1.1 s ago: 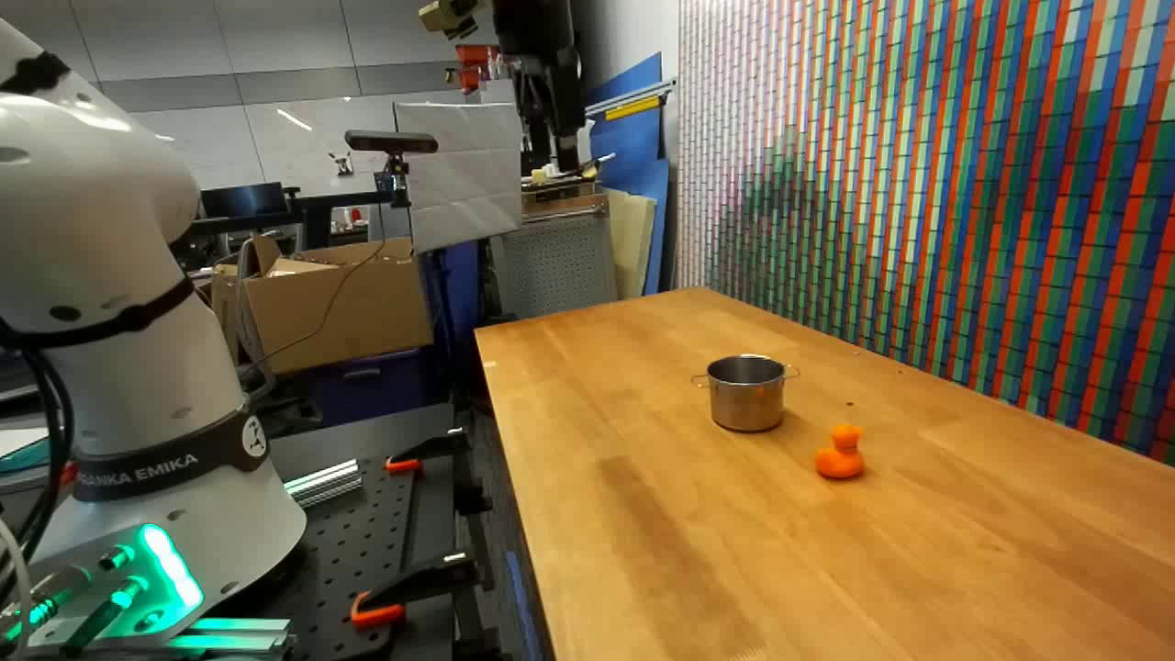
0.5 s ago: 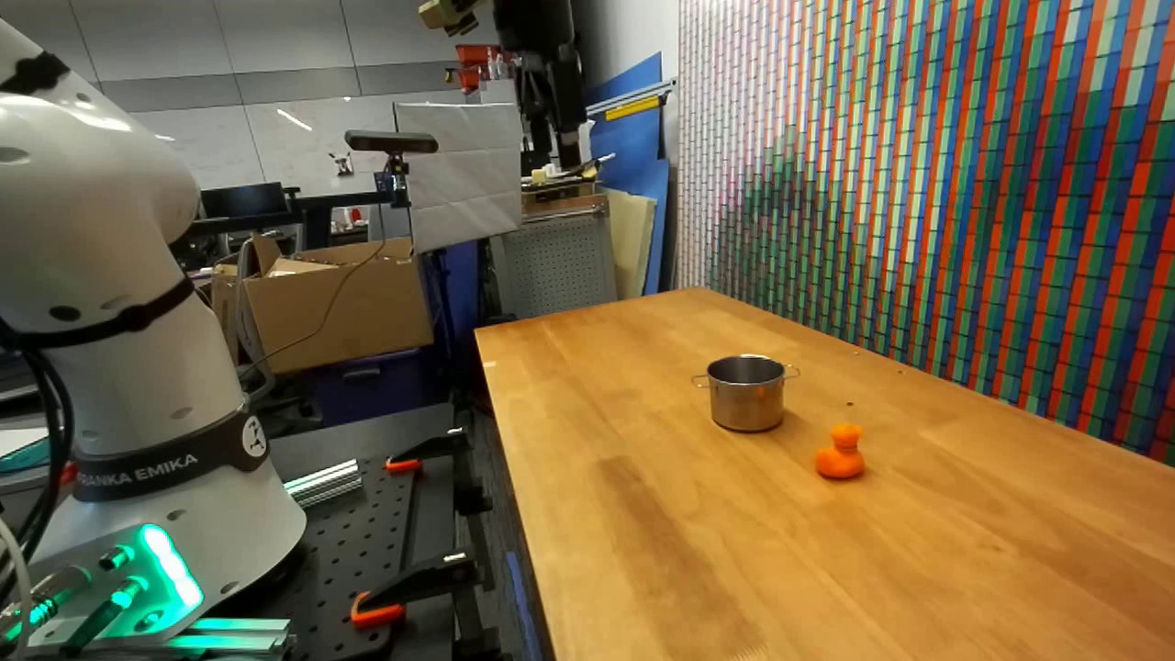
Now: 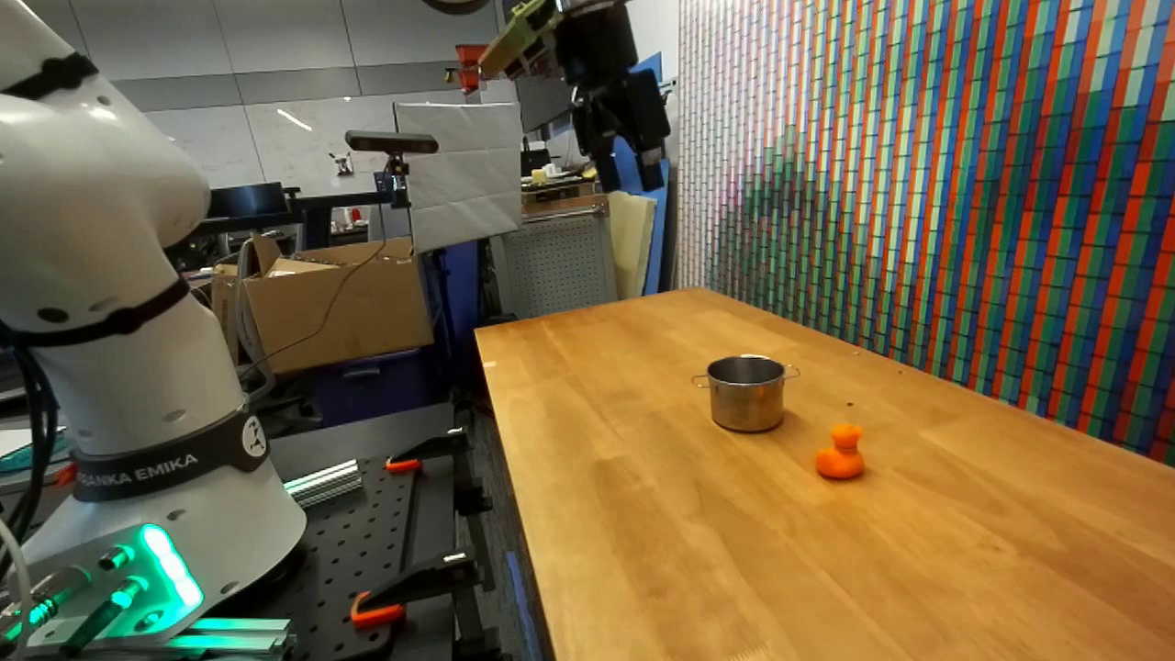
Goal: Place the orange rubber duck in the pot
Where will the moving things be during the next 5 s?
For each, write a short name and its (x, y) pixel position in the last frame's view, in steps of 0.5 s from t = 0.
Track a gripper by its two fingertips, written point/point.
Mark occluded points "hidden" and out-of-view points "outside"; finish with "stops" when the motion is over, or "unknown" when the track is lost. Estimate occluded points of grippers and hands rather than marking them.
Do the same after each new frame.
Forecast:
orange rubber duck: (841, 454) (841, 454) (841, 454) (841, 454) (841, 454) (840, 454) (853, 460) (843, 425) (796, 386) (749, 348) (717, 322)
gripper: (654, 188)/(614, 191) (777, 270)/(718, 271) (850, 379)/(786, 356) (853, 452)/(796, 416) (851, 456)/(798, 421) (870, 476)/(823, 444) (880, 484)/(855, 464) (866, 444)/(845, 424) (812, 355)/(795, 339) (749, 329)/(736, 315) (729, 338)/(717, 325)

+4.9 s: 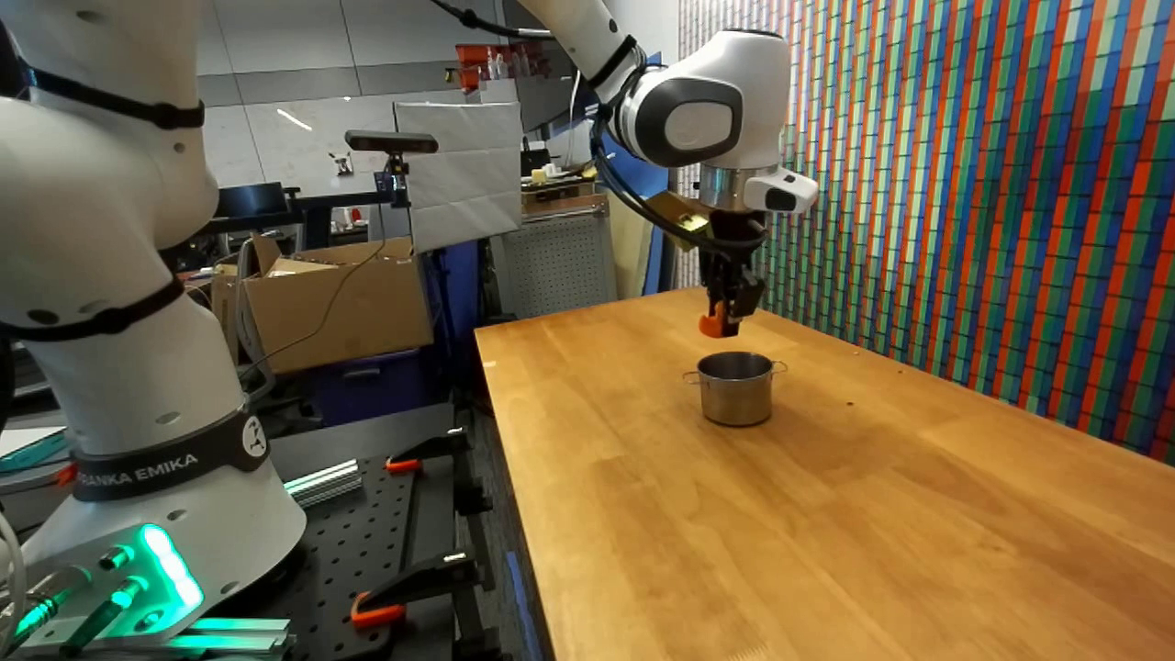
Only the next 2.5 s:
gripper: (729, 335)/(717, 322) (741, 346)/(726, 332) (773, 339)/(739, 311) (808, 268)/(762, 253) (783, 224)/(735, 217) (771, 220)/(724, 213)

